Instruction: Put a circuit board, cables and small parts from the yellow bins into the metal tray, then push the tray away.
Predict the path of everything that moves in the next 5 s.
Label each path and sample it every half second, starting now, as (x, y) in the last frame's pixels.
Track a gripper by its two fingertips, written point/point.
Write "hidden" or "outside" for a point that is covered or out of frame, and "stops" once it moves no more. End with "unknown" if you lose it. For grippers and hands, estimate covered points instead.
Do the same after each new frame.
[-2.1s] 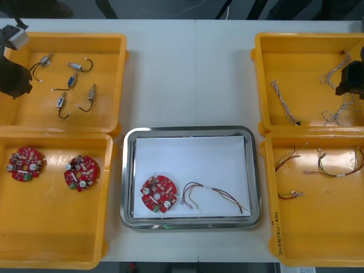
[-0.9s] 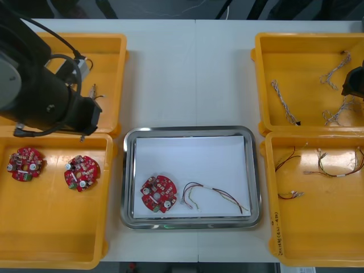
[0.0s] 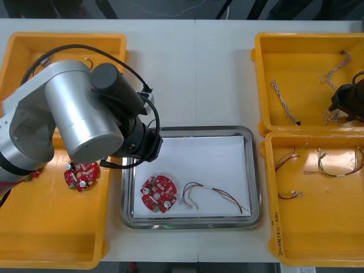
small solenoid with black wire: (146, 139) (150, 148) (151, 154) stops
white twisted cable: (341, 110) (341, 110) (341, 109) (347, 104) (351, 96) (343, 77) (325, 67) (289, 76) (250, 95) (231, 118) (224, 144)
robot's left gripper: (148, 150)/(142, 148) (153, 157)/(147, 155) (153, 161)/(148, 159) (162, 160)/(145, 156) (156, 159)/(138, 156) (139, 134)/(119, 134) (118, 110)/(98, 112) (84, 100)/(64, 101) (64, 95)/(44, 94) (60, 89)/(41, 90) (57, 91)/(39, 90)
robot's right gripper: (330, 111)/(345, 120) (328, 110)/(343, 120) (335, 113)/(337, 114) (340, 108)/(341, 109) (353, 95)/(353, 95) (353, 77)/(354, 78) (325, 65)/(325, 65) (288, 80)/(289, 79) (250, 98)/(250, 98) (224, 120)/(224, 119) (225, 148)/(225, 148)

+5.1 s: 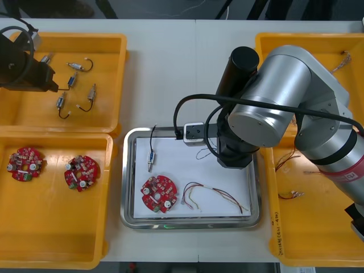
white twisted cable: (222, 150) (210, 150) (206, 159) stops
small solenoid with black wire: (61, 105) (61, 105) (61, 105) (61, 105) (61, 105) (61, 105) (58, 103) (54, 101) (60, 98) (76, 95) (106, 98)
robot's left gripper: (57, 91)/(40, 90) (64, 101)/(48, 99) (67, 101)/(50, 99) (69, 104)/(53, 103) (68, 104)/(58, 103) (67, 104)/(61, 104) (63, 106)/(58, 106) (58, 104)/(53, 103) (53, 96)/(48, 95) (71, 95)/(66, 92) (113, 93)/(106, 92)
robot's right gripper: (224, 150)/(224, 149) (212, 150)/(212, 149) (208, 159)/(208, 158) (206, 166)/(208, 153) (213, 171)/(216, 153) (223, 150)/(229, 131) (246, 117)/(260, 100) (288, 99)/(307, 88) (335, 110)/(356, 103) (354, 140)/outside (356, 147)/outside

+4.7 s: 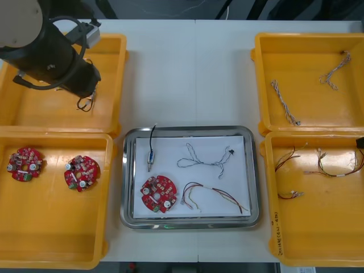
small solenoid with black wire: (83, 94) (122, 101) (148, 125) (156, 154) (160, 157) (162, 160) stops
robot's left gripper: (89, 92)/(84, 89) (128, 97)/(122, 96) (152, 121)/(145, 120) (159, 150)/(152, 148) (167, 154)/(161, 153) (173, 155)/(155, 152) (170, 158)/(152, 155) (158, 142)/(139, 140) (123, 120)/(103, 119) (81, 98)/(60, 100) (47, 97)/(25, 101)
robot's right gripper: (357, 144)/outside (356, 151)/outside (351, 160)/outside (349, 160)/outside (349, 161)/outside (348, 161)/outside (348, 161)/outside (347, 161)/outside (346, 160)/outside (337, 153)/(358, 150) (288, 157)/(304, 146)

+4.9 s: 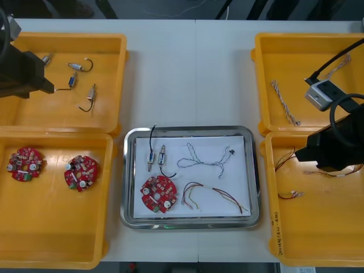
robot's left gripper: (52, 91)/(30, 96) (37, 120)/(15, 122) (28, 141)/(5, 143) (25, 143)/(3, 146) stops
robot's right gripper: (297, 156)/(314, 147) (256, 173)/(268, 155) (232, 196)/(240, 175) (200, 208)/(201, 185) (197, 227)/(195, 205) (190, 229)/(188, 207) (190, 232)/(189, 211) (194, 234)/(193, 214) (191, 234)/(191, 214) (192, 236)/(192, 215) (191, 226)/(192, 220)

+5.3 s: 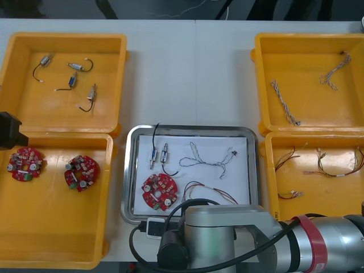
small solenoid with black wire: (154, 151) (151, 148) (152, 138) (153, 120) (159, 102) (160, 96) (158, 89) (158, 79) (157, 69) (155, 59) (154, 51)
white twisted cable: (208, 160) (206, 156) (205, 145) (206, 126) (211, 109) (211, 103) (209, 95) (208, 85) (206, 75) (204, 64) (202, 57)
small solenoid with black wire: (165, 159) (162, 155) (163, 145) (164, 126) (170, 108) (170, 102) (169, 94) (168, 84) (167, 74) (166, 63) (164, 56)
metal tray with white liner: (191, 176) (189, 172) (190, 159) (192, 140) (196, 121) (196, 114) (196, 106) (195, 95) (193, 84) (191, 73) (189, 65)
round red circuit board: (160, 192) (158, 188) (160, 177) (162, 157) (167, 137) (167, 130) (166, 121) (165, 111) (164, 99) (162, 87) (161, 79)
red, black and yellow cable: (212, 195) (211, 191) (212, 178) (214, 157) (217, 138) (217, 132) (216, 123) (214, 111) (212, 100) (209, 88) (207, 79)
robot's right gripper: (191, 226)/(191, 220) (190, 223)/(190, 217) (192, 208)/(192, 202) (194, 184)/(194, 180) (200, 160)/(200, 156) (198, 155)/(198, 151) (197, 145)/(197, 141) (196, 129)/(197, 126) (193, 117)/(193, 113) (192, 104)/(192, 101) (189, 96)/(189, 93)

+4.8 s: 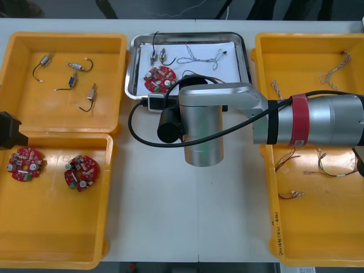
robot's right gripper: (188, 97)/(188, 94) (190, 95)/(190, 92) (190, 94)/(190, 91) (190, 92)/(190, 89) (192, 101)/(191, 95) (193, 110)/(193, 93) (192, 123)/(195, 104) (204, 140)/(213, 120) (230, 129)/(248, 113) (294, 113)/(317, 106) (332, 136)/(355, 135)

